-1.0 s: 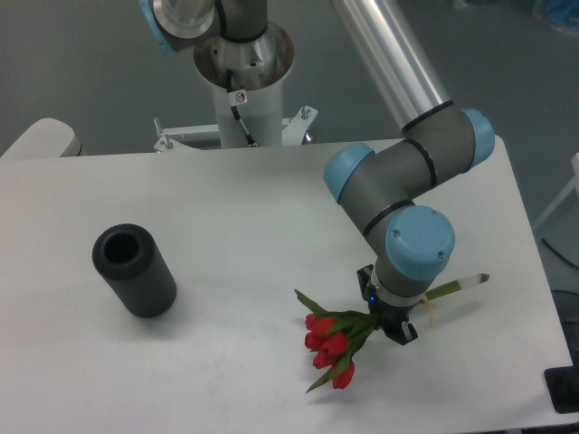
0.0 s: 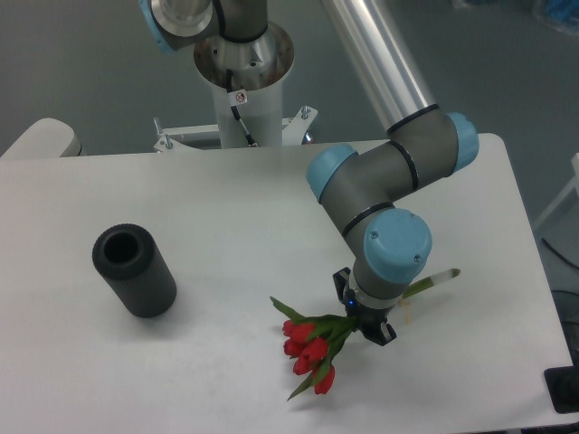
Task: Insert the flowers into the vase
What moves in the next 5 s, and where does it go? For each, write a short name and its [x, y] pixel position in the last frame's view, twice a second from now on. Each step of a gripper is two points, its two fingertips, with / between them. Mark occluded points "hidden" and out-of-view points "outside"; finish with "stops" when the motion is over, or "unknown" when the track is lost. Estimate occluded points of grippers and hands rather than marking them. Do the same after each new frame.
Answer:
red tulip bouquet: [344, 332] [295, 340] [247, 349] [186, 348] [109, 335] [64, 282] [49, 223] [47, 208] [48, 208] [54, 215] [64, 223]
gripper: [356, 325]/[352, 318] [331, 328]/[327, 324] [273, 333]/[270, 330] [221, 336]/[221, 336] [140, 329]/[140, 329] [82, 284]/[82, 284] [57, 228]/[57, 228] [55, 214]/[55, 214] [52, 216]/[52, 216] [64, 230]/[64, 229] [77, 235]/[77, 233]

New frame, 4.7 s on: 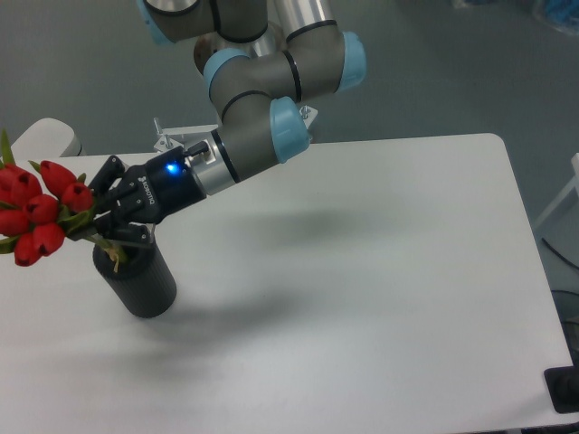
red tulip bouquet: [57, 218] [68, 225] [81, 235] [91, 248] stops
gripper: [68, 233]/[68, 232] [84, 236]/[83, 233] [97, 251]/[91, 232] [123, 266]/[105, 223] [163, 273]/[136, 223] [205, 277]/[173, 229] [262, 301]/[225, 257] [303, 316]/[262, 274] [369, 323]/[325, 287] [410, 319]/[367, 284] [425, 321]/[386, 283]

